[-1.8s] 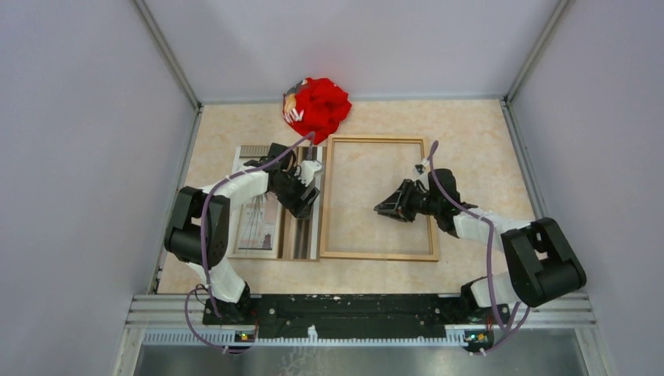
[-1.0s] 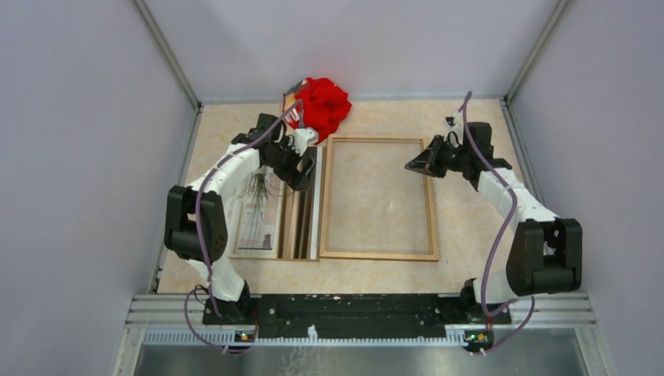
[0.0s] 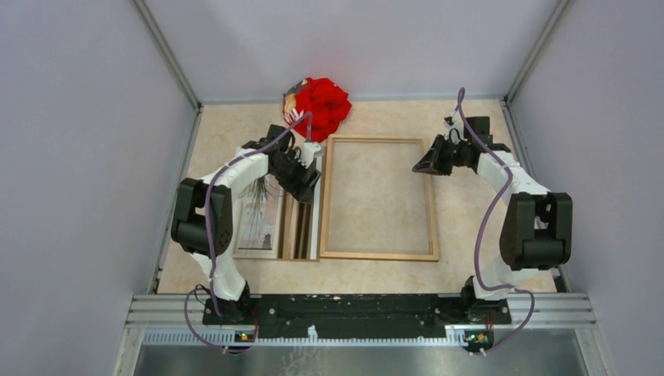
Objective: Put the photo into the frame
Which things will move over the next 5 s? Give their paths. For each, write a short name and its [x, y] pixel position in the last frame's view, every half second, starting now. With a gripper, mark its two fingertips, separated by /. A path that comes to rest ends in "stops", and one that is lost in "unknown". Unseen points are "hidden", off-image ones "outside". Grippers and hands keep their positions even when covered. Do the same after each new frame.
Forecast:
robot's left gripper: [297, 187]/[312, 201] [299, 187]/[314, 201] [307, 192]/[318, 203] [314, 196]/[320, 202] stops
robot's right gripper: [414, 169]/[414, 169] [414, 176]/[414, 176] [414, 175]/[415, 175] [412, 170]/[412, 170] [412, 163]/[412, 163] [401, 157]/[401, 157] [397, 154]/[397, 154] [401, 155]/[401, 155] [402, 158]/[402, 158] [406, 163]/[406, 163] [408, 166]/[408, 166]

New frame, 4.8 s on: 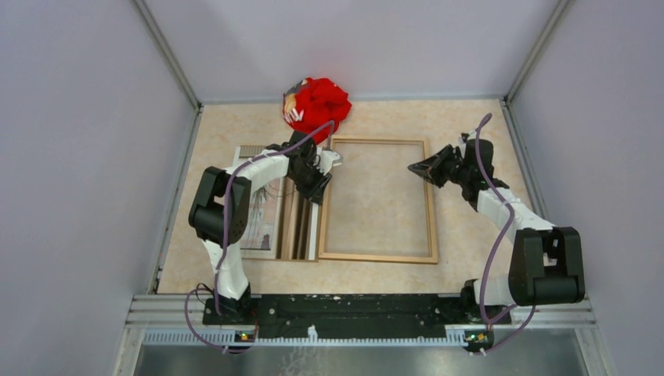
robot's right gripper: [409, 167]/[409, 167] [404, 161]/[404, 161] [403, 161]/[403, 161] [406, 165]/[406, 165] [394, 155]/[394, 155] [395, 156]/[396, 157] [392, 170]/[398, 175] [396, 178]/[409, 185] [400, 182]/[419, 190] [405, 183]/[425, 190] [407, 185]/[428, 192]

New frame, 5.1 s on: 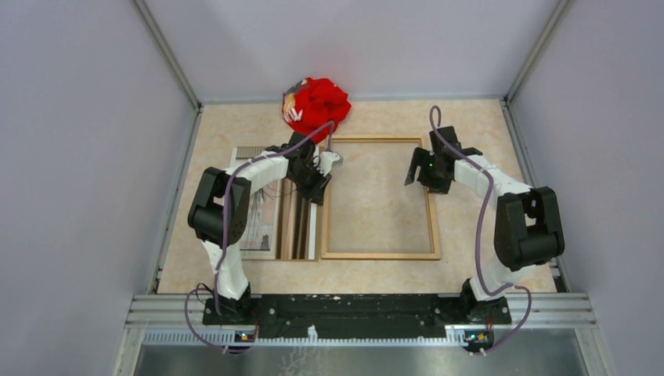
wooden picture frame: [380, 197] [380, 197] [386, 196] [393, 196] stops
robot's left gripper: [320, 201]/[322, 203] [320, 201]/[322, 204] [324, 200]/[327, 202] [330, 195]/[335, 201] [247, 162]/[260, 170] [201, 197]/[216, 201] [211, 204]/[224, 207] [213, 202]/[226, 206] [224, 203]/[237, 206] stops
robot's right gripper: [407, 184]/[429, 191] [419, 182]/[441, 191] [419, 190]/[439, 202] [428, 188]/[448, 201] [341, 179]/[363, 184] [301, 204]/[322, 206] [300, 204]/[321, 207] [301, 202]/[321, 208] [301, 207]/[321, 212] [302, 211]/[322, 215] [300, 213]/[320, 218]

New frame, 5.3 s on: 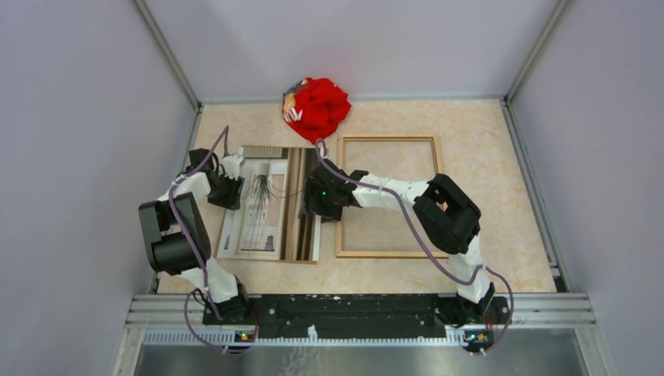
photo print of a plant: [274, 204] [272, 203] [272, 202] [275, 204] [286, 195] [334, 162] [383, 133] [419, 174] [412, 182] [403, 190] [399, 192]
robot's left gripper: [229, 204]/[240, 207] [230, 203]/[241, 207] [230, 203]/[241, 207] [231, 203]/[241, 206] [235, 204]/[246, 208] [221, 184]/[243, 190] [223, 186]/[244, 191] [224, 189]/[245, 194] [225, 190]/[245, 195] [226, 192]/[245, 196] [227, 195]/[246, 199]
robot's right gripper: [300, 216]/[320, 221] [298, 213]/[318, 217] [295, 209]/[311, 216] [302, 218]/[313, 225] [303, 214]/[306, 215] [319, 174]/[319, 174] [413, 151]/[413, 151] [421, 164]/[421, 164] [392, 183]/[393, 183] [371, 189]/[371, 189] [367, 193]/[367, 193]

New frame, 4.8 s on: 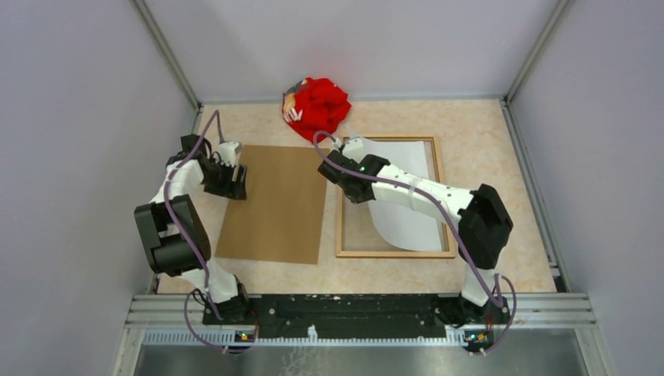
brown backing board: [275, 204] [275, 204] [275, 204] [275, 204] [275, 204] [275, 204] [275, 204] [275, 204] [274, 204] [273, 202] [265, 193]
robot's left gripper: [227, 193]/[246, 198] [228, 195]/[246, 200] [228, 195]/[246, 200] [227, 195]/[247, 200] [228, 197]/[247, 202] [228, 197]/[247, 202] [202, 190]/[217, 192] [205, 200]/[218, 202] [213, 197]/[224, 199] [220, 193]/[230, 195] [216, 186]/[227, 190]
robot's right gripper: [368, 192]/[368, 192] [367, 193]/[368, 193] [372, 197]/[372, 197] [361, 200]/[377, 196] [348, 202]/[377, 195] [346, 198]/[374, 194] [305, 208]/[333, 207] [305, 207]/[331, 209] [299, 199]/[324, 205] [302, 193]/[320, 204] [283, 185]/[294, 193]

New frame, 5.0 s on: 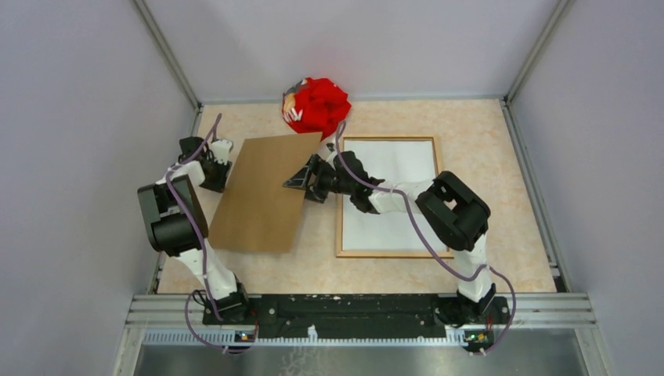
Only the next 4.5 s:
brown backing board: [265, 193] [265, 190] [273, 189] [275, 173] [266, 152] stops
robot's left gripper: [216, 186]/[226, 190] [229, 188]/[239, 192] [239, 176]/[257, 185] [244, 121]/[268, 145] [247, 158]/[266, 188] [245, 165]/[264, 196] [258, 175]/[264, 186] [247, 173]/[256, 187] [238, 174]/[252, 197] [240, 175]/[240, 175]
robot's right gripper: [284, 185]/[295, 194] [271, 186]/[278, 190] [295, 197]/[295, 197] [294, 159]/[294, 159] [275, 150]/[275, 151] [277, 146]/[277, 146] [276, 149]/[276, 150] [277, 157]/[277, 157] [275, 155]/[276, 156] [269, 145]/[276, 154]

